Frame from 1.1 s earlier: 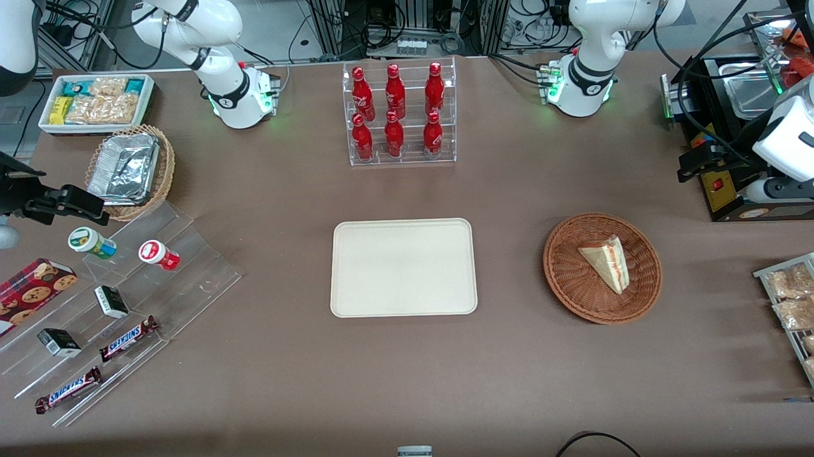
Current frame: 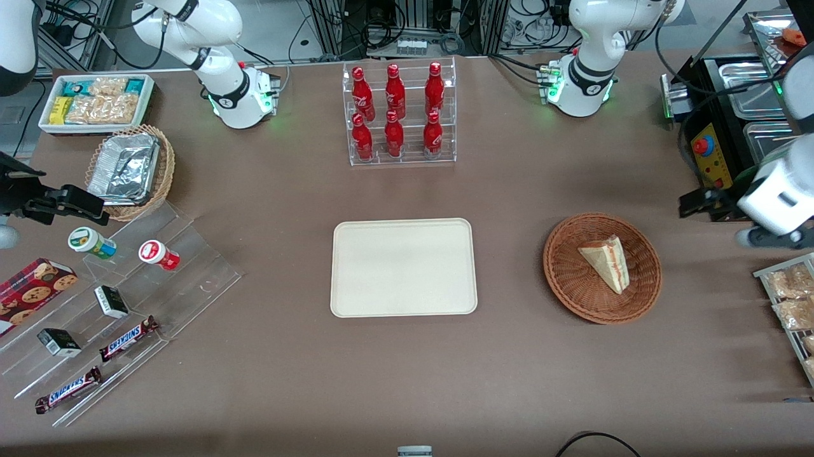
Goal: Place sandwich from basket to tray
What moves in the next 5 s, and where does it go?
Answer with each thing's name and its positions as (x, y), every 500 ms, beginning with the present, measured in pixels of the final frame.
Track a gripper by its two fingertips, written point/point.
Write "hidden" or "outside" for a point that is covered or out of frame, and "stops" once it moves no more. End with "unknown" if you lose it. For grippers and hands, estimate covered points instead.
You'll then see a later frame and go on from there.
triangular sandwich: (608, 263) (608, 263) (608, 263) (608, 263) (608, 263) (608, 263) (613, 261) (597, 260) (535, 263) (461, 267) (435, 272)
gripper: (681, 215)/(731, 214) (635, 244)/(678, 236) (619, 249)/(655, 236) (604, 245)/(639, 233) (598, 259)/(628, 245) (599, 259)/(616, 249) (607, 253)/(615, 248) (608, 243)/(615, 241) (526, 238)/(533, 238) (460, 250)/(466, 251) (437, 260)/(443, 261)

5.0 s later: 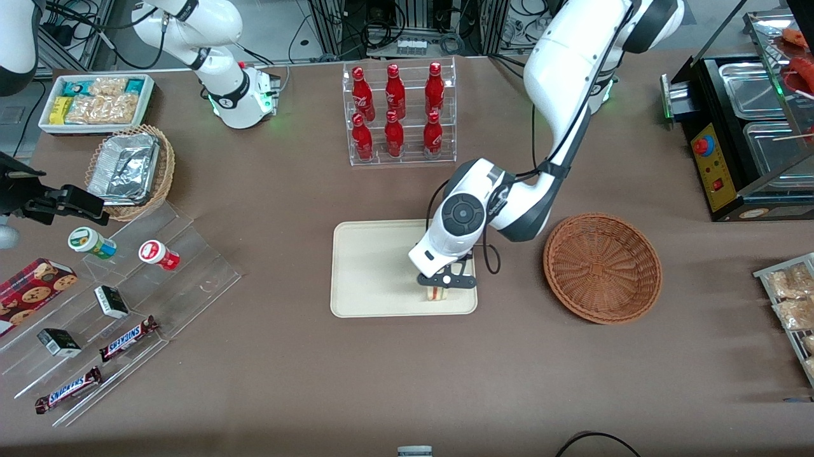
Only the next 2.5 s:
gripper: (437, 260)/(443, 261) (431, 261)/(437, 261) (419, 259)/(444, 261) (414, 256)/(450, 258) (439, 264)/(481, 264) (545, 269)/(592, 260)

